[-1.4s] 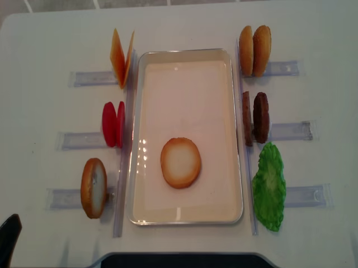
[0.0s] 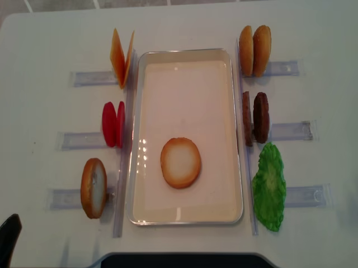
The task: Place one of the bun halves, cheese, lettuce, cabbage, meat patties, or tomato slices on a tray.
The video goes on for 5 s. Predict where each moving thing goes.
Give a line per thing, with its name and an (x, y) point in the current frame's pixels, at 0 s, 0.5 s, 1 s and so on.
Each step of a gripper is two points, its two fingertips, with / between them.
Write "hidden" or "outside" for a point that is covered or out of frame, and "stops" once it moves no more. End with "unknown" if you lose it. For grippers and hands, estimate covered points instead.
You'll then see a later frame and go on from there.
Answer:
right gripper: outside outside (355, 188)/(357, 185) (332, 194)/(349, 190) (296, 197)/(330, 190) (270, 183)/(304, 173) (268, 185)/(300, 175) (269, 185)/(298, 177) (270, 184)/(294, 179) (280, 174)/(285, 173) (280, 174)/(285, 174)

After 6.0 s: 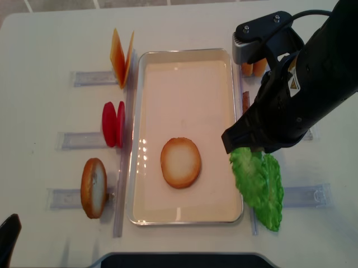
green lettuce leaf: (251, 166) (212, 165) (183, 156) (173, 138) (167, 140) (162, 149) (162, 152) (164, 151) (166, 152) (170, 152) (173, 152)
right gripper: (258, 150)/(266, 151) (220, 147)/(225, 147) (187, 139)/(191, 139) (176, 120)/(180, 121) (170, 123)/(174, 124) (165, 132)/(169, 133) (165, 135)/(169, 137) (168, 134)/(172, 135) (171, 136)/(175, 137) (175, 136)/(179, 137) (179, 135)/(183, 136)

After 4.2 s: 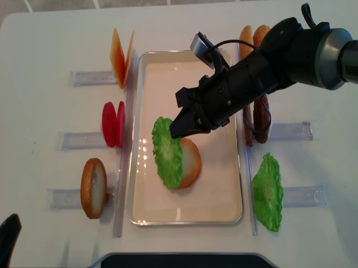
green lettuce leaf: (168, 152) (171, 152) (175, 152) (175, 156) (176, 158) (179, 160) stops
right gripper: (172, 136)/(176, 137) (176, 136)/(180, 137) (181, 135)/(185, 136) (183, 138)/(187, 139) (183, 140)/(192, 140) (181, 143)/(200, 141) (184, 139)/(209, 136) (200, 123)/(220, 121) (233, 102)/(246, 100) (302, 71)/(341, 71) (334, 62)/(356, 62)

